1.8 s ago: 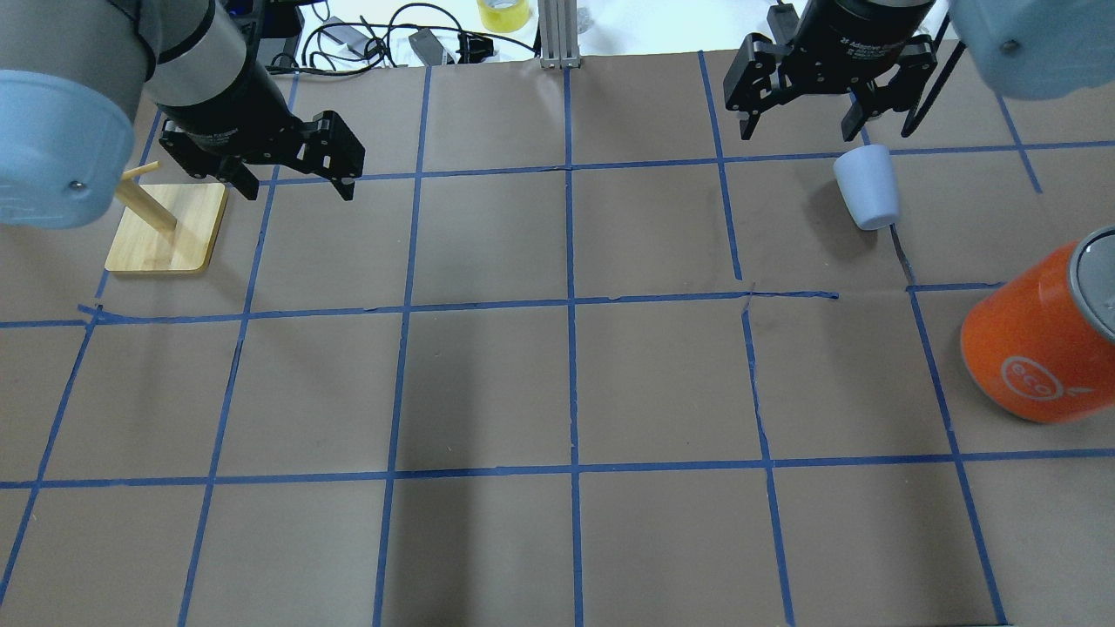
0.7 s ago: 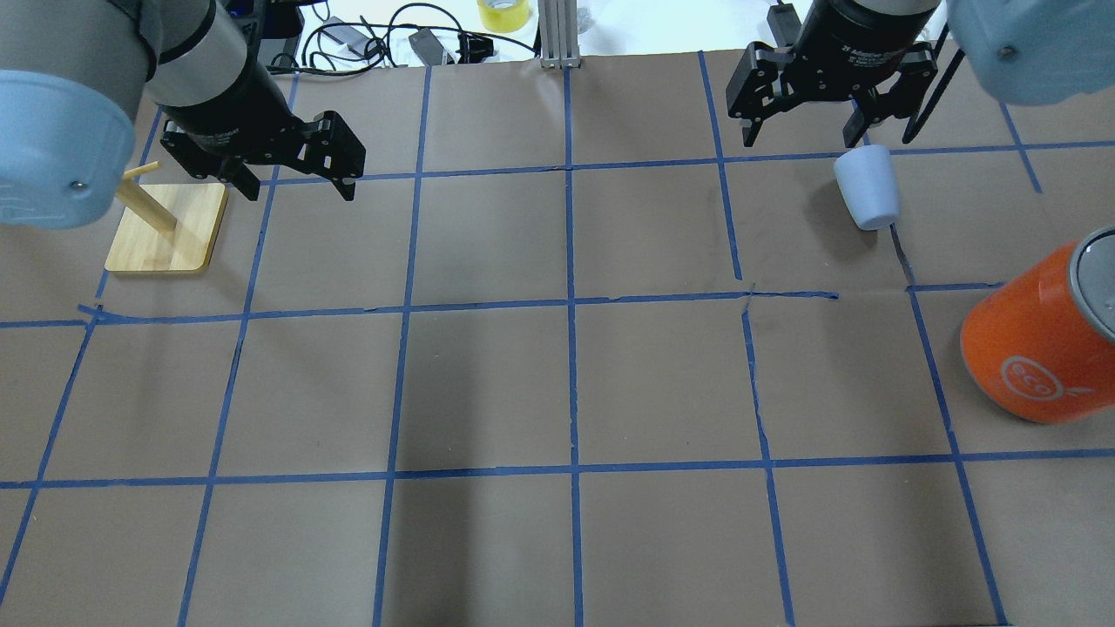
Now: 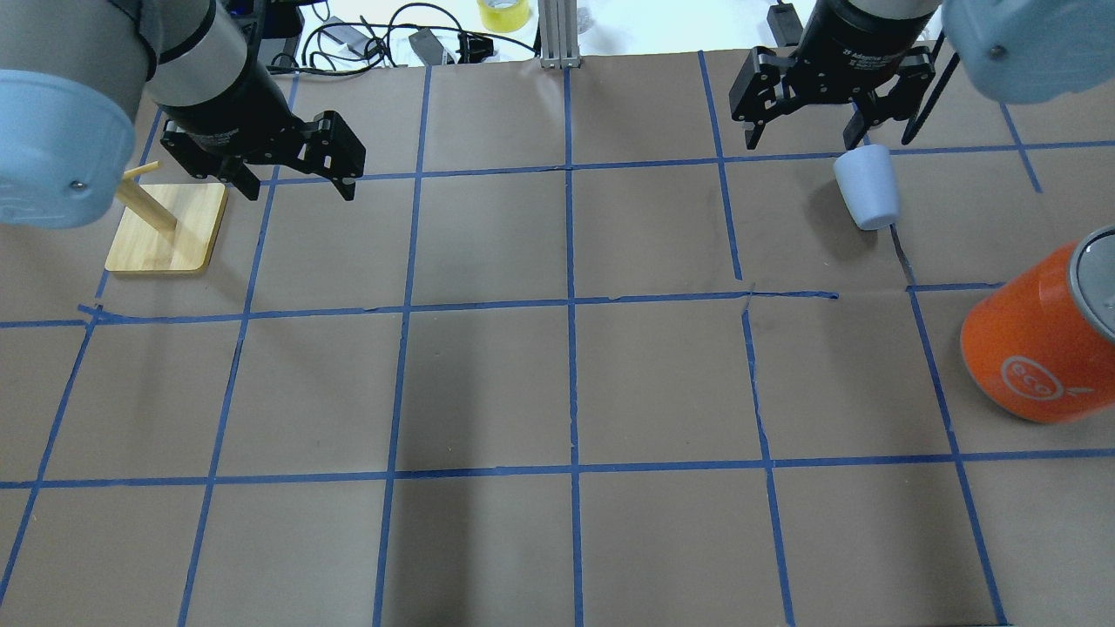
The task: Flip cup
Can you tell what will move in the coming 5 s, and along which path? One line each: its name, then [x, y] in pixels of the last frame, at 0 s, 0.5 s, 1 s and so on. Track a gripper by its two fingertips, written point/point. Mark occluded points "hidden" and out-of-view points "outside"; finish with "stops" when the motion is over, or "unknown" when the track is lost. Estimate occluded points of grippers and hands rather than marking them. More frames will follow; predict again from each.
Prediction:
pale blue cup: [868, 186] [868, 186] [868, 186] [868, 186] [867, 186] [849, 179] [745, 168] [608, 198] [544, 224] [536, 251] [535, 259]
robot's right gripper: [753, 141]/[843, 142] [775, 133]/[849, 136] [820, 153]/[883, 153] [841, 176]/[899, 175] [836, 193]/[887, 190] [830, 182]/[876, 177] [725, 175]/[767, 158] [581, 224]/[613, 192] [523, 259]/[536, 216] [532, 277]/[532, 232] [534, 287]/[533, 242]

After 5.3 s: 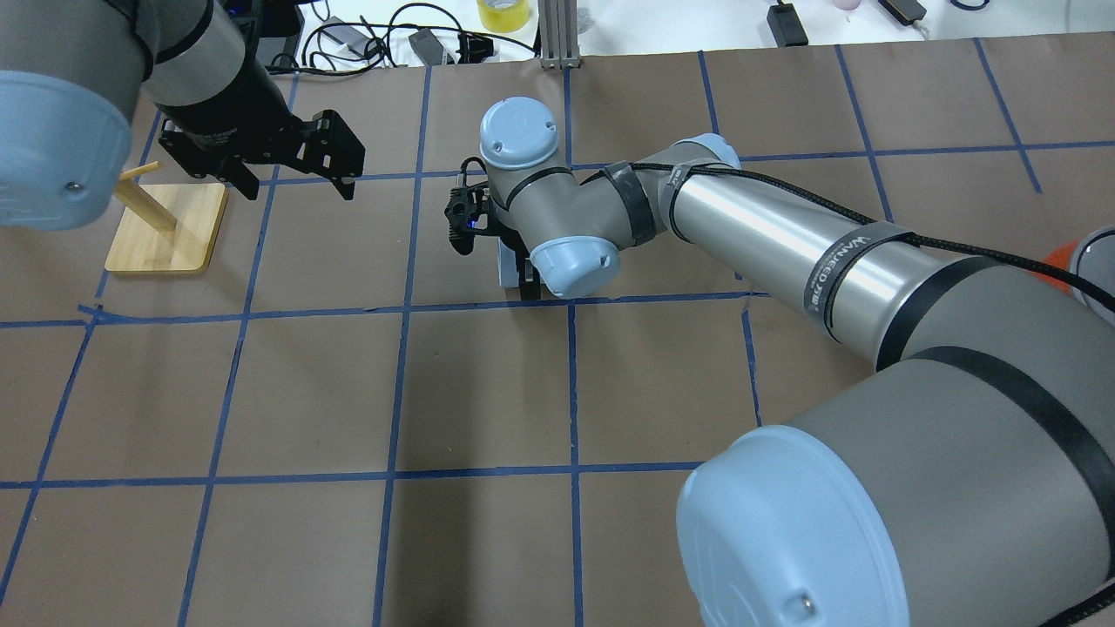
robot's left gripper: [260, 193]/[347, 192] [261, 193]/[348, 192] [262, 194]/[349, 192] [284, 199]/[366, 191] [354, 221]/[416, 196] [414, 239]/[459, 210] [451, 258]/[485, 227] [482, 267]/[507, 232] [504, 264]/[526, 229] [516, 239]/[528, 224] [521, 220]/[522, 218]
robot's right gripper: [533, 289]/[532, 244] [534, 292]/[534, 239] [557, 256]/[559, 197] [650, 199]/[661, 130] [719, 207]/[738, 137] [744, 184]/[796, 123] [750, 173]/[841, 149] [758, 174]/[856, 161] [767, 160]/[870, 147] [773, 163]/[877, 149] [773, 175]/[878, 165]

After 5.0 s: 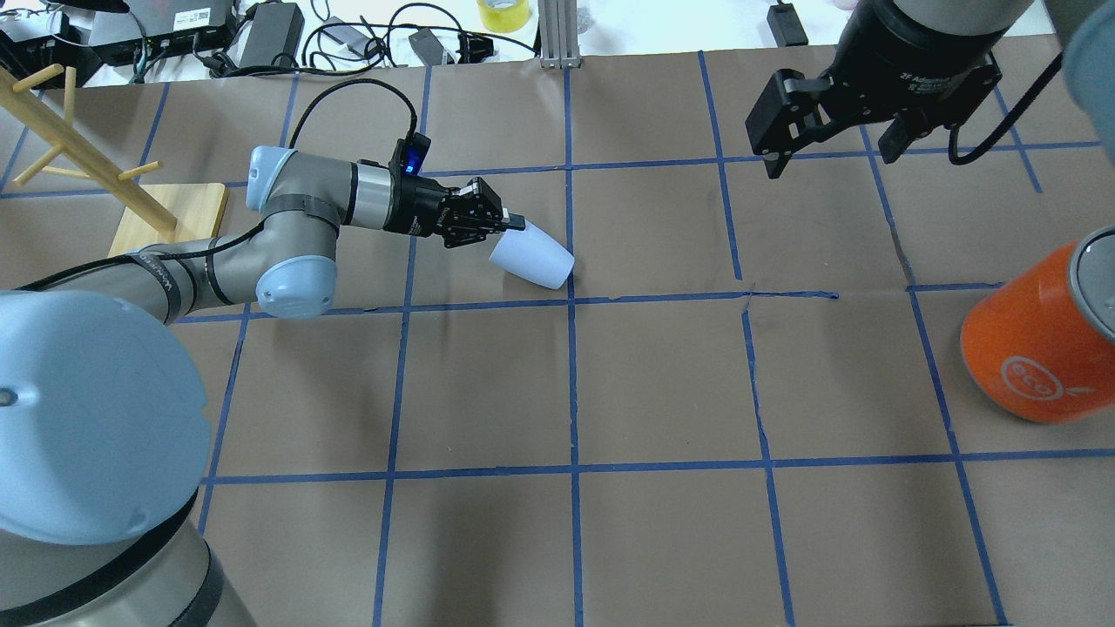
pale blue cup: [531, 254] [520, 218] [480, 199] [322, 177] [317, 156] [322, 175] [323, 183] stops
robot's left gripper: [521, 221]/[522, 219] [506, 180]/[507, 178] [438, 170]/[440, 169] [341, 157]/[344, 157] [336, 132]/[339, 132] [344, 157]/[347, 157] [344, 165]/[347, 165] [338, 165]/[343, 165] [313, 166]/[359, 169] [280, 170]/[339, 169] [244, 166]/[320, 163]
robot's right gripper: [773, 175]/[878, 164] [770, 184]/[876, 185] [773, 186]/[878, 190] [779, 146]/[882, 153] [774, 88]/[875, 95] [769, 80]/[869, 86] stops

